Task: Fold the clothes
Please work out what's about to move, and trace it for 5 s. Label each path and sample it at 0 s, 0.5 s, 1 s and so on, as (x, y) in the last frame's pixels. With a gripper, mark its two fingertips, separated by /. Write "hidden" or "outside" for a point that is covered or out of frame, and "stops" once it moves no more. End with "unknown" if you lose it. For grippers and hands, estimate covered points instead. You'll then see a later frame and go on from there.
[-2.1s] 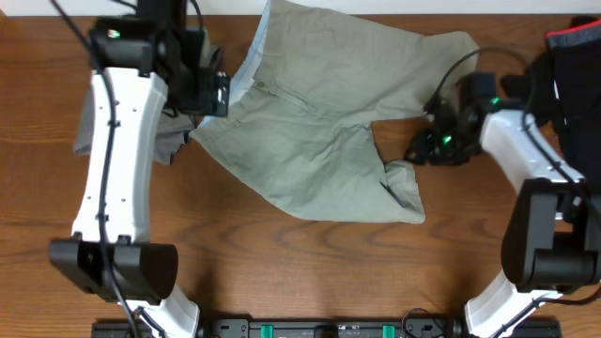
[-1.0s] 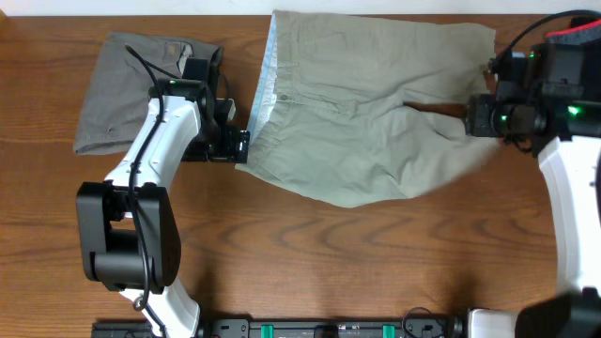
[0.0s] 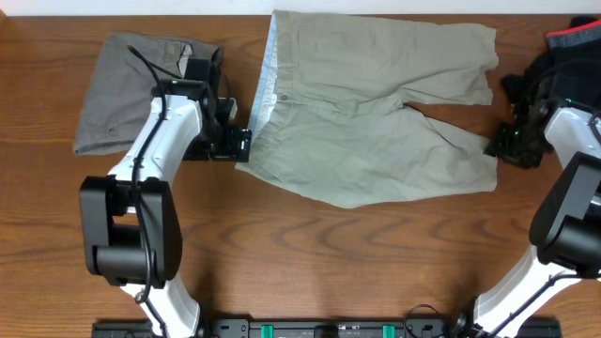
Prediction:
khaki green shorts: (365, 110) (365, 105) (367, 101) (367, 101) (365, 101) (363, 101) (362, 101) (362, 102) (368, 102) (388, 104) (392, 115)
robot's left gripper: (208, 156)/(247, 158) (213, 158)/(251, 159) (213, 157)/(251, 158) (213, 157)/(251, 158) (213, 157)/(251, 158) (214, 157)/(252, 158) (214, 156)/(252, 158) (214, 155)/(252, 156) (226, 162)/(263, 161) (236, 185)/(270, 183) (238, 183)/(271, 181)
robot's right gripper: (487, 150)/(503, 158) (480, 129)/(480, 129) (495, 77)/(495, 77) (477, 70)/(477, 70) (474, 94)/(474, 94) (456, 66)/(456, 66) (429, 94)/(440, 100) (446, 129)/(462, 137) (459, 144)/(459, 144) (518, 160)/(522, 162) (529, 150)/(553, 165)

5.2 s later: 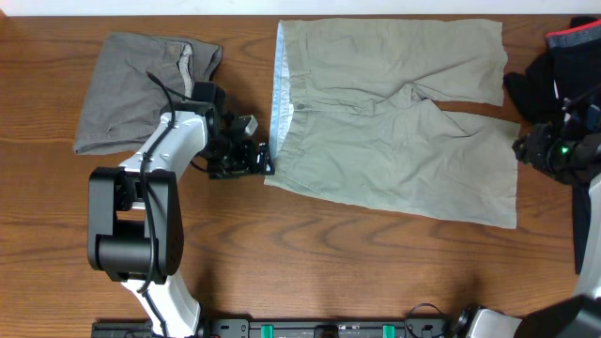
khaki green shorts: (393, 118) (393, 118) (393, 118) (393, 118) (393, 118) (394, 118) (395, 118) (395, 118) (389, 120) (372, 123) (360, 126)
robot's left gripper: (242, 174)/(275, 172) (270, 174)/(290, 175) (251, 156)/(282, 164) (275, 98)/(300, 107) (287, 107)/(304, 113) (296, 109)/(311, 115) (298, 117)/(310, 122) (312, 117)/(315, 118) (292, 116)/(293, 116) (282, 107)/(283, 107) (261, 110)/(261, 110)
robot's right gripper: (515, 144)/(538, 156) (504, 145)/(522, 155) (506, 140)/(523, 150) (490, 150)/(499, 156) (480, 145)/(489, 152) (474, 144)/(482, 150) (473, 143)/(482, 149) (473, 143)/(482, 149) (474, 142)/(482, 148) (475, 138)/(484, 144) (476, 136)/(484, 143)

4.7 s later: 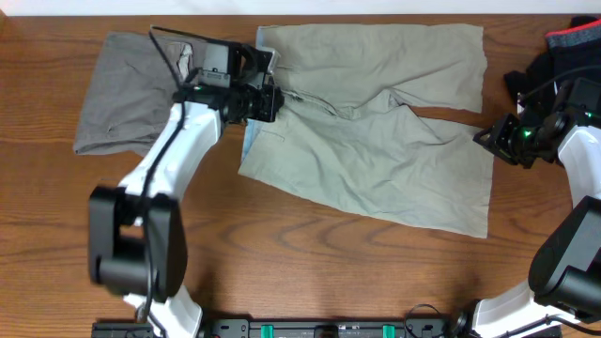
khaki green shorts: (371, 123) (353, 129) (344, 129) (334, 130) (324, 133) (322, 133) (322, 133) (326, 134) (346, 138) (361, 140) (361, 140)
robot's left gripper: (281, 99)/(282, 99) (252, 131)/(253, 131) (250, 121)/(251, 121) (231, 103)/(233, 103) (203, 136)/(219, 135) (190, 116)/(220, 115) (192, 121)/(221, 119) (193, 120)/(222, 118) (193, 121)/(222, 119) (205, 173)/(233, 170) (236, 229)/(260, 221)
robot's right gripper: (476, 137)/(484, 144) (476, 137)/(484, 144) (476, 137)/(484, 143) (476, 136)/(484, 142) (476, 137)/(484, 144) (468, 153)/(485, 165) (442, 165)/(456, 173) (425, 179)/(426, 179) (474, 178)/(474, 178) (498, 173)/(510, 184) (497, 187)/(510, 201)

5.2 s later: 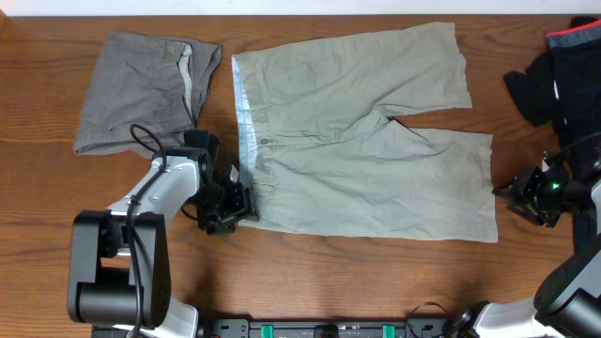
robot's left gripper: (236, 228)/(259, 219) (236, 228)/(246, 222) (241, 225)/(250, 216) (237, 233)/(251, 217) (248, 229)/(255, 218) (247, 241)/(259, 221) (256, 223)/(257, 222) (256, 223)/(256, 222) (256, 222)/(256, 222) (256, 224)/(256, 223) (241, 219)/(242, 218)
robot's right gripper: (495, 191)/(507, 204) (491, 198)/(503, 212) (491, 198)/(503, 211) (491, 197)/(503, 210) (492, 197)/(503, 210) (492, 196)/(503, 209) (492, 196)/(503, 209) (501, 214)/(517, 231) (493, 228)/(500, 239) (497, 228)/(497, 228) (552, 184)/(552, 184)

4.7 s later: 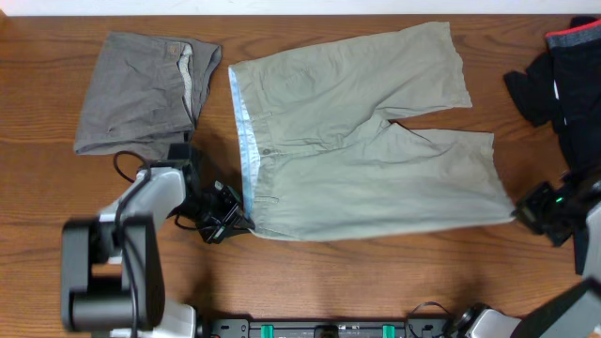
khaki green shorts: (362, 141) (356, 158) (345, 178) (338, 189) (337, 188) (337, 188) (334, 188) (332, 188) (333, 184) (339, 165) (344, 146)
robot's left gripper: (252, 229)/(252, 228) (227, 222)/(228, 221) (204, 221)/(205, 221) (205, 212)/(206, 211) (204, 206)/(205, 206) (204, 197)/(205, 196) (216, 168)/(217, 168) (213, 172)/(214, 171) (212, 172)/(213, 171) (216, 163)/(217, 163) (228, 150)/(229, 149)
robot's right gripper: (518, 212)/(518, 212) (599, 156)/(599, 156) outside (501, 166)/(501, 166) (428, 224)/(428, 224) (428, 204)/(428, 204) (444, 176)/(444, 176) (422, 189)/(422, 189) (425, 226)/(425, 226) (426, 184)/(426, 184) (424, 138)/(425, 139)

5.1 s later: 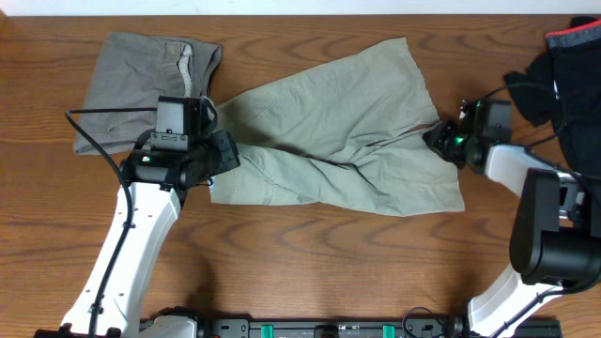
khaki green shorts: (345, 142) (345, 142) (345, 142) (345, 142) (345, 141) (347, 131) (346, 141) (346, 139) (340, 139) (338, 129) (331, 126)
robot's left gripper: (230, 149)/(231, 149) (230, 149)/(231, 149) (230, 149)/(231, 149) (230, 150)/(231, 149) (229, 157)/(230, 157) (232, 205)/(233, 205) (238, 240)/(239, 240) (245, 251)/(246, 250) (221, 200)/(222, 200) (217, 166)/(218, 166) (199, 152)/(205, 151)
robot's right gripper: (426, 136)/(429, 139) (474, 159)/(485, 169) (450, 205)/(462, 216) (451, 204)/(452, 205) (469, 196)/(469, 196) (545, 147)/(545, 147) (540, 107)/(540, 107) (523, 75)/(523, 75) (455, 44)/(455, 44) (443, 24)/(443, 24) (428, 34)/(428, 34)

